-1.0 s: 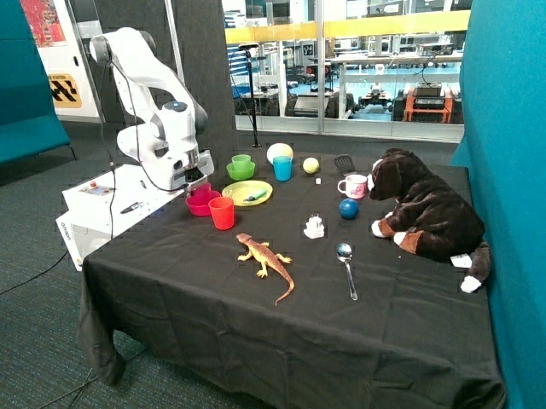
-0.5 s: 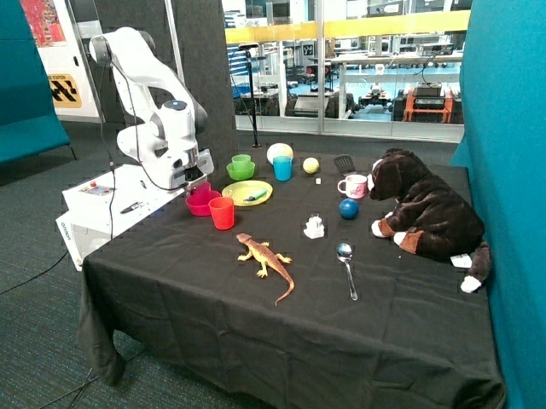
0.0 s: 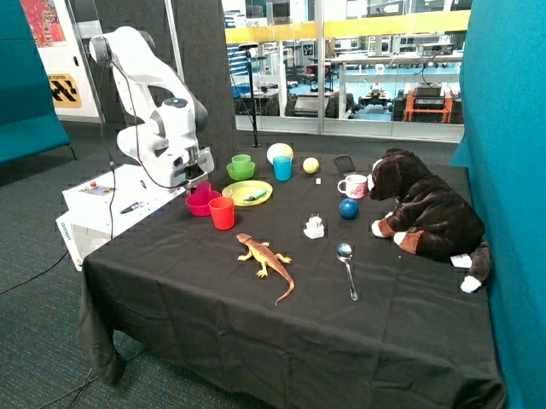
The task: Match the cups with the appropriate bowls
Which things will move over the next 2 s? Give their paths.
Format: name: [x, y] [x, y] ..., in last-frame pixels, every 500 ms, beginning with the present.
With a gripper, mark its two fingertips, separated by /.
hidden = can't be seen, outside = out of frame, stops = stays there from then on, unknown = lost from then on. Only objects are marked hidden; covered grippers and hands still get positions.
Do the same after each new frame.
gripper: [191, 194]/[193, 193] [189, 191]/[194, 189] [186, 189]/[200, 182] [187, 179]/[202, 170] [194, 172]/[206, 164]

